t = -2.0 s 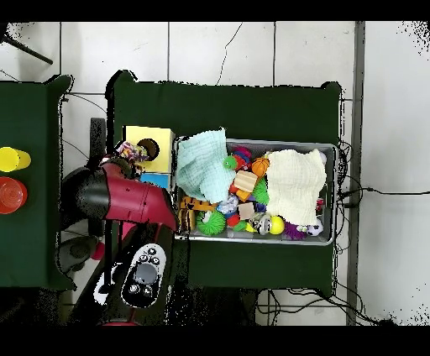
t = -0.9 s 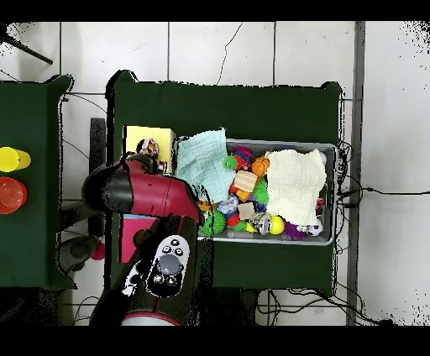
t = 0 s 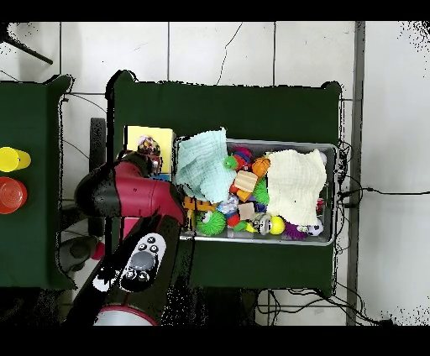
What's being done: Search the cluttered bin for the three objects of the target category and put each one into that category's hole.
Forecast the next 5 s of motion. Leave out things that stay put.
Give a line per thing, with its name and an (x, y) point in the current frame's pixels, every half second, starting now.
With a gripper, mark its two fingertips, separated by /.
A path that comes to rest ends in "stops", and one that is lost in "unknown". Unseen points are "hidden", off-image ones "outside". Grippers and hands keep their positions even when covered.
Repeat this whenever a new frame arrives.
gripper: (147, 147)/(157, 149) (145, 147)/(157, 149) (145, 147)/(157, 150) (143, 150)/(155, 153) (143, 151)/(155, 154) (153, 150)/(153, 150) (158, 144)/(158, 144) (158, 142)/(158, 142) (161, 138)/(173, 140) (201, 142)/(216, 146) (238, 155)/(252, 159)

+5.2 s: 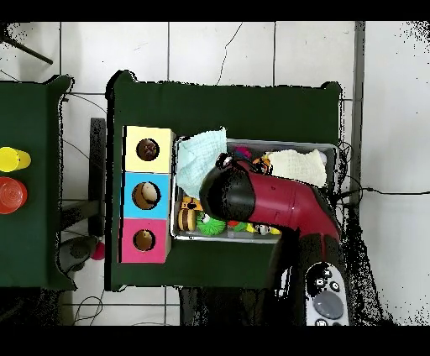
gripper: (240, 158)/(254, 162) (238, 166)/(253, 168) (246, 170)/(260, 172) (266, 165)/(280, 168) (259, 163)/(273, 164) (239, 163)/(253, 163) (253, 165)/(267, 165) (273, 163)/(286, 164) (275, 155)/(289, 157) (278, 142)/(292, 143) (271, 132)/(284, 134)

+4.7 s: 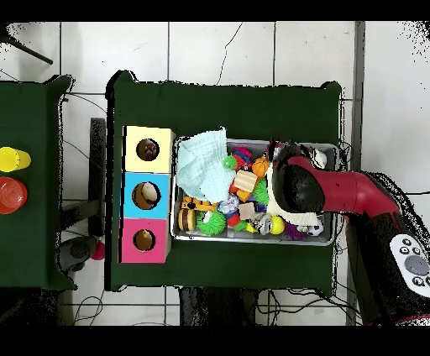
gripper: (278, 139)/(292, 141) (267, 132)/(280, 133) (250, 134)/(263, 134) (249, 134)/(263, 134) (260, 136)/(273, 136) (269, 138)/(282, 139) (269, 141)/(282, 141) (267, 143)/(280, 143) (262, 148)/(275, 148) (262, 150)/(274, 150) (263, 152)/(275, 151)

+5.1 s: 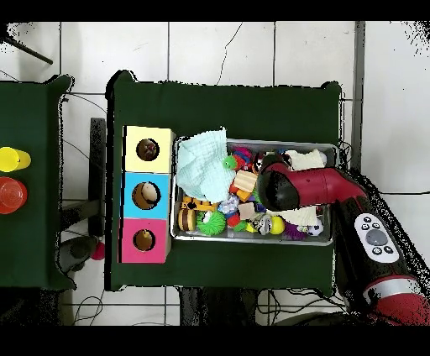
gripper: (263, 153)/(276, 152) (265, 153)/(278, 152) (267, 151)/(279, 150) (276, 149)/(276, 149) (276, 149)/(276, 149) (283, 150)/(283, 150) (277, 145)/(290, 145) (274, 145)/(288, 145) (269, 147)/(282, 147) (259, 152)/(272, 151) (256, 155)/(269, 154)

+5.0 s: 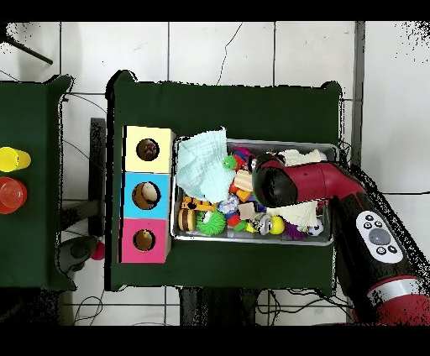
gripper: (256, 155)/(269, 154) (256, 155)/(269, 154) (257, 155)/(270, 154) (263, 156)/(276, 156) (276, 158)/(288, 158) (274, 157)/(287, 157) (273, 156)/(286, 156) (274, 155)/(287, 156) (271, 156)/(283, 157) (269, 154)/(281, 155) (267, 154)/(279, 155)

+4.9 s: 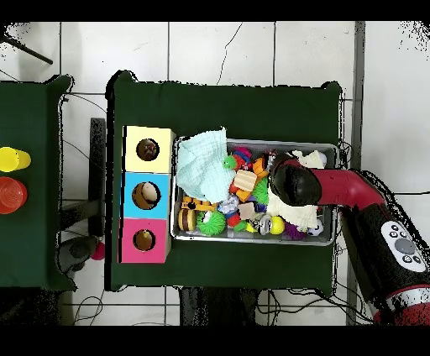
gripper: (268, 154)/(280, 155) (267, 154)/(279, 155) (257, 158)/(269, 159) (253, 158)/(265, 158) (254, 158)/(266, 158) (254, 160)/(266, 158) (257, 159)/(269, 157) (264, 158)/(277, 156) (268, 158)/(280, 156) (275, 156)/(275, 156) (274, 158)/(274, 158)

